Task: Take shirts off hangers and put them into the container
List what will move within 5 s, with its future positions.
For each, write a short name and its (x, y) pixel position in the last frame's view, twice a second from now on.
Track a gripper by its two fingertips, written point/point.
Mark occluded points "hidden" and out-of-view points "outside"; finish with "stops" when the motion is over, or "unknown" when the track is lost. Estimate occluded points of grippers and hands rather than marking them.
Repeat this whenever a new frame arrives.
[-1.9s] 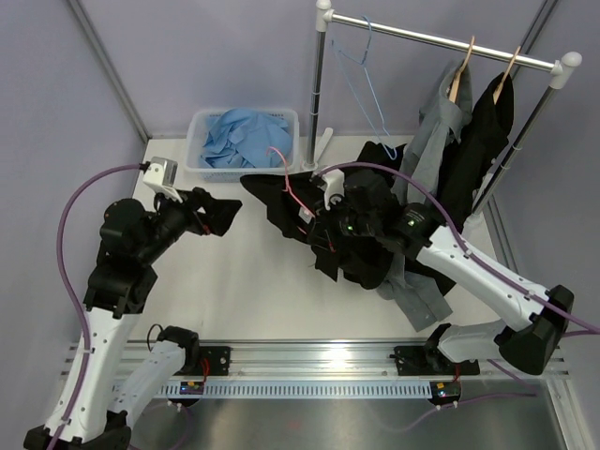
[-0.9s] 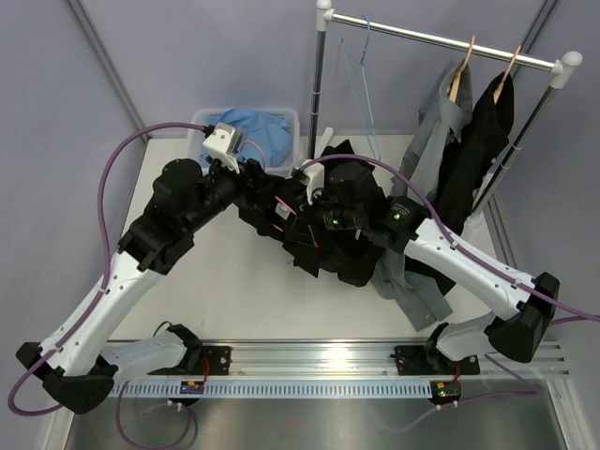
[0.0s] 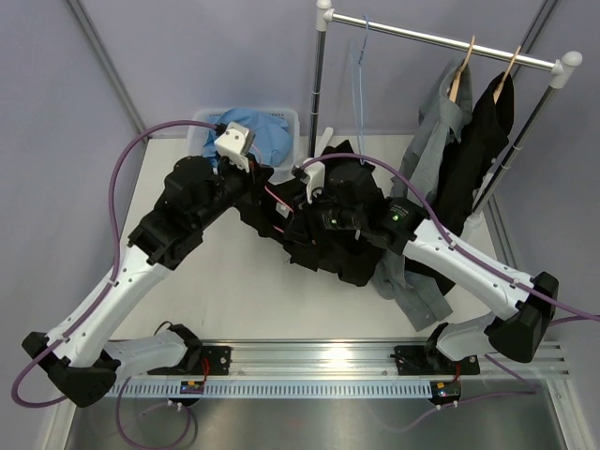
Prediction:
black shirt: (319, 218) (308, 220) (299, 221) (295, 222) (295, 221) (293, 219) (286, 222) (277, 232) (274, 240) (275, 245) (276, 247)
pink wire hanger: (277, 200) (268, 204) (261, 207) (259, 208) (256, 206) (250, 200) (245, 199) (241, 211) (246, 221) (254, 227) (257, 228)
robot's left gripper: (271, 167)/(271, 168) (251, 169)/(252, 169) (238, 171)/(239, 171) (234, 173)/(234, 173) (234, 175)/(234, 174) (228, 168)/(229, 168) (213, 174)/(214, 174) (206, 183)/(207, 183) (226, 180)/(227, 180) (238, 189)/(238, 189) (242, 189)/(243, 189)
robot's right gripper: (284, 236)/(291, 229) (305, 220)/(331, 205) (292, 243)/(315, 234) (274, 243)/(302, 237) (285, 235)/(295, 233) (319, 216)/(319, 216) (337, 206)/(337, 206) (321, 228)/(321, 228) (316, 247)/(332, 240) (354, 234)/(382, 218) (296, 245)/(317, 225)

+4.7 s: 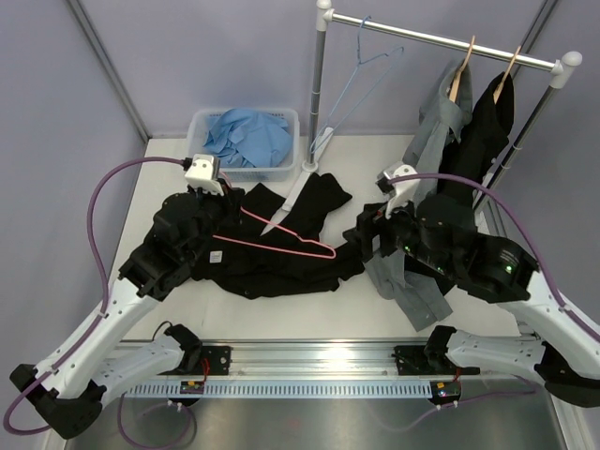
pink wire hanger: (257, 228) (257, 228) (261, 228) (298, 227) (344, 225) (388, 172) (419, 120) (423, 98) (414, 99) (409, 101) (396, 96)
robot's left gripper: (242, 190)/(243, 190) (242, 189)/(243, 189) (241, 189)/(243, 189) (220, 184)/(257, 191) (202, 182)/(240, 188) (198, 183)/(236, 187) (200, 184)/(239, 187) (198, 185)/(236, 187) (195, 185)/(234, 186) stops
robot's right gripper: (342, 233)/(368, 214) (284, 249)/(301, 230) (282, 241)/(282, 241) (301, 232)/(301, 232) (356, 246)/(356, 246) (404, 203)/(404, 203) (413, 152)/(413, 152) (419, 127)/(419, 127) (408, 130)/(408, 130) (407, 133)/(407, 133) (390, 136)/(407, 137)

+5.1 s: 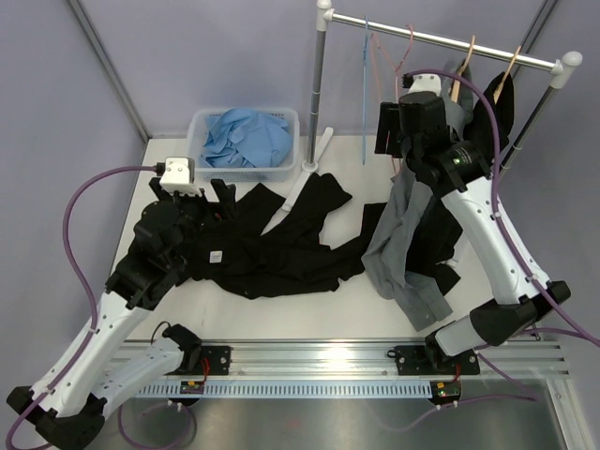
black shirt: (276, 247) (276, 247) (276, 247) (270, 244) (256, 236) (219, 214) (224, 143) (240, 147) (228, 155) (215, 155) (232, 161)
pink wire hanger: (391, 94) (396, 108) (398, 101) (395, 99) (398, 102) (400, 105) (392, 98) (396, 101) (391, 98) stops
robot's left gripper: (195, 184)/(233, 185) (226, 193)/(261, 196) (283, 249)/(313, 260) (288, 258)/(317, 269) (274, 260)/(275, 260) (210, 177)/(210, 177) (194, 51)/(194, 51) (199, 77)/(199, 77) (152, 96)/(153, 96) (138, 78)/(138, 78) (231, 96)/(231, 96)
robot's right gripper: (383, 136)/(413, 137) (408, 165)/(448, 165) (383, 213)/(416, 208) (383, 221)/(415, 213) (382, 222)/(414, 215) (381, 224)/(413, 216) (379, 224)/(410, 216) (377, 228)/(407, 219) (374, 226)/(405, 218) stops

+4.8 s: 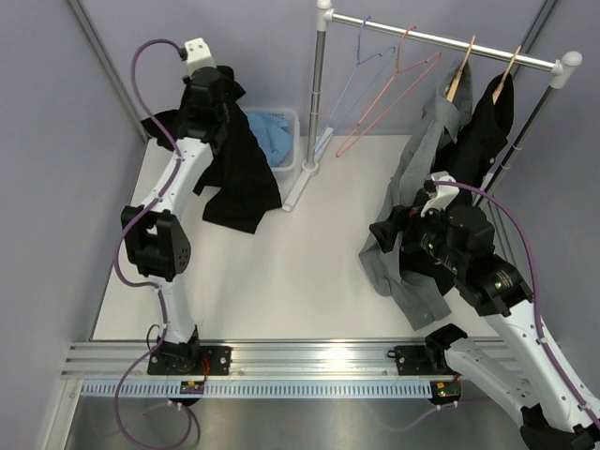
black shirt: (229, 157) (240, 169) (242, 171) (238, 170) (238, 169) (238, 168) (237, 167) (237, 166) (234, 161) (228, 151) (227, 149)
robot's left gripper: (204, 81)/(205, 81) (238, 135)/(239, 135) (238, 154)/(254, 149) (209, 115)/(241, 106) (230, 209)/(259, 198) (232, 232)/(256, 215) (237, 232)/(256, 211) (242, 222)/(252, 209) (243, 215)/(243, 215) (226, 150)/(226, 150) (232, 96)/(232, 96)
robot's right gripper: (372, 225)/(402, 217) (370, 226)/(401, 218) (368, 225)/(398, 218) (368, 227)/(398, 219) (368, 228)/(398, 219) (367, 229)/(396, 219) (367, 229)/(396, 219) (365, 230)/(394, 220) stops

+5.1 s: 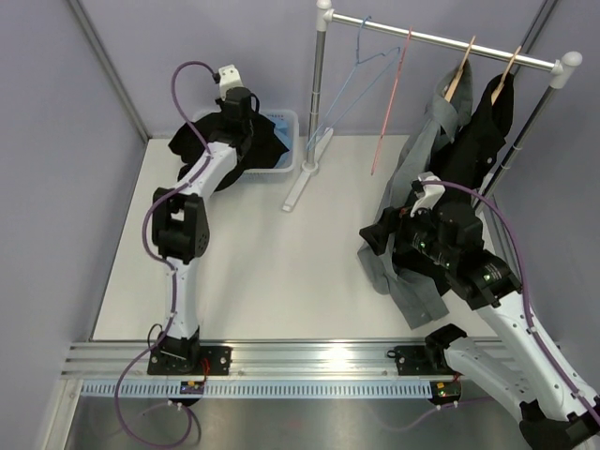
black shirt: (227, 149) (236, 149) (236, 150) (236, 150) (234, 151) (235, 148) (237, 142) (239, 140) (235, 142) (221, 142) (219, 142)
white plastic basket: (243, 144) (243, 144) (243, 144) (243, 144) (243, 144) (243, 144) (243, 144) (242, 145) (236, 146) (221, 147) (220, 147)
robot's left gripper: (236, 106)/(236, 106) (248, 148)/(264, 144) (211, 106)/(243, 94) (182, 205)/(205, 185) (185, 196)/(200, 177) (192, 162)/(195, 158) (211, 106)/(211, 106) (263, 140)/(263, 140) (250, 146)/(256, 141) (233, 127)/(253, 116) (196, 118)/(224, 107)

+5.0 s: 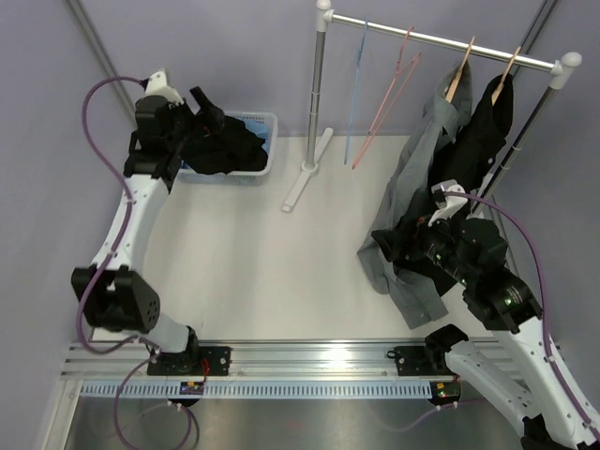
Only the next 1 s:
robot's left gripper: (190, 122)/(220, 111) (133, 188)/(172, 177) (119, 239)/(159, 226)
robot's right gripper: (374, 231)/(404, 221) (425, 223)/(461, 221) (459, 236)/(498, 237)

